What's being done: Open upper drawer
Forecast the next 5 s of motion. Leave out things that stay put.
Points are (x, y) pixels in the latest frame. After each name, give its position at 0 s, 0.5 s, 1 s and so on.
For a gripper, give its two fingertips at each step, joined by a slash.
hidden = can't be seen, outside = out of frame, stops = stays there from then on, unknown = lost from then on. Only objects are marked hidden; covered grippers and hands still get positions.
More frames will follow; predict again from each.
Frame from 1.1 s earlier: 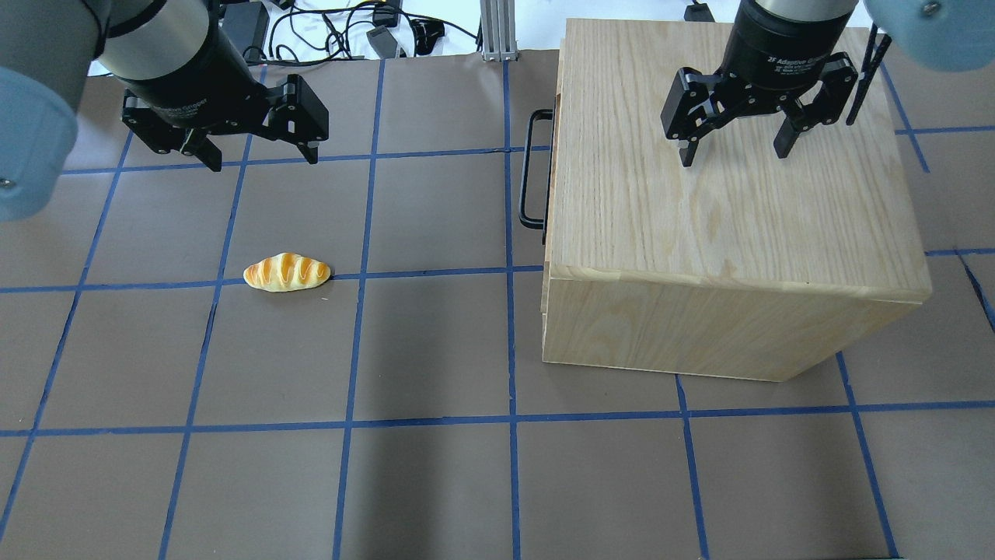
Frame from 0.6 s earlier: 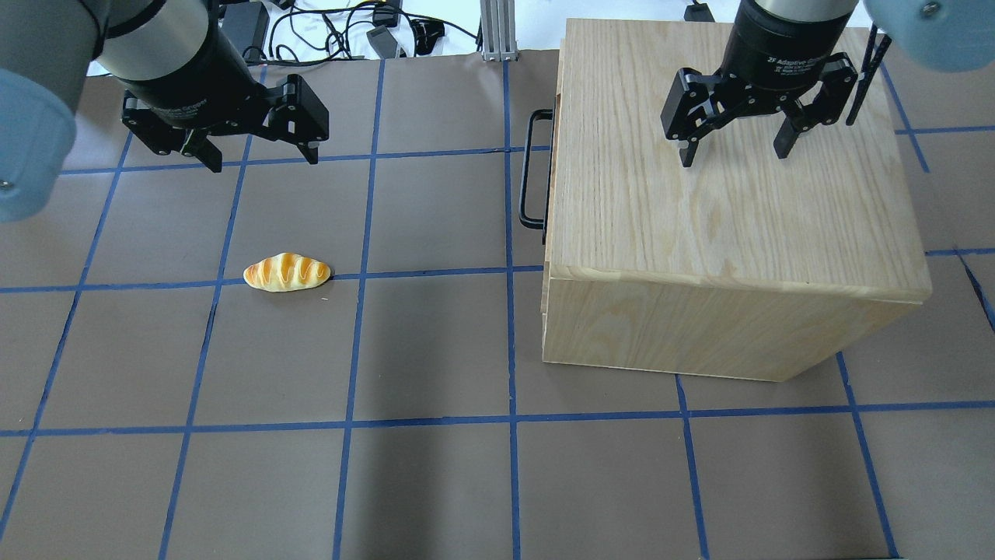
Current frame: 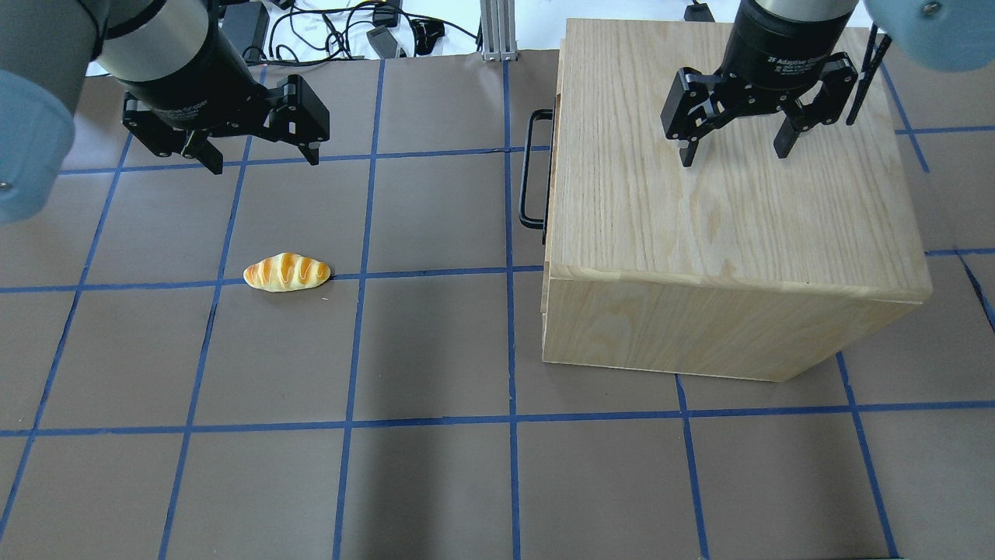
wooden upper drawer with black handle: (656, 176) (656, 176) (656, 176) (656, 176) (656, 176) (656, 176) (651, 176) (606, 174) (539, 172) (472, 170) (451, 168)
robot's left gripper: (225, 167)/(313, 158) (228, 168)/(316, 159) (296, 181)/(372, 166) (391, 183)/(454, 162) (456, 193)/(517, 174) (479, 197)/(539, 181) (476, 198)/(535, 186) (433, 197)/(491, 186) (358, 193)/(417, 182) (299, 192)/(359, 178) (275, 190)/(336, 175)

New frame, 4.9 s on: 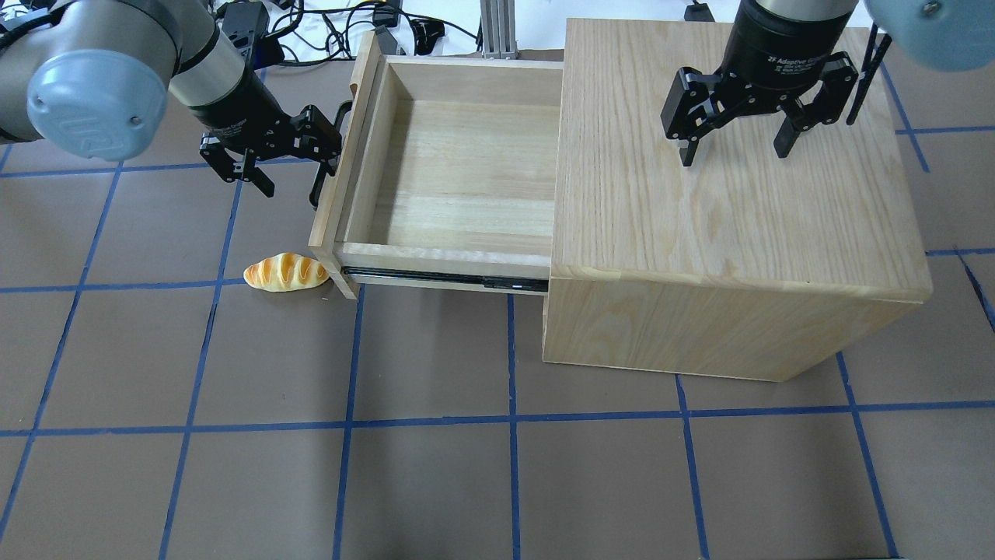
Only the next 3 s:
robot's left gripper: (277, 191)/(338, 176) (263, 190)/(327, 174) (213, 181)/(289, 167) (151, 211)/(241, 201) (157, 170)/(246, 161) (180, 154)/(267, 148) (184, 154)/(271, 149)

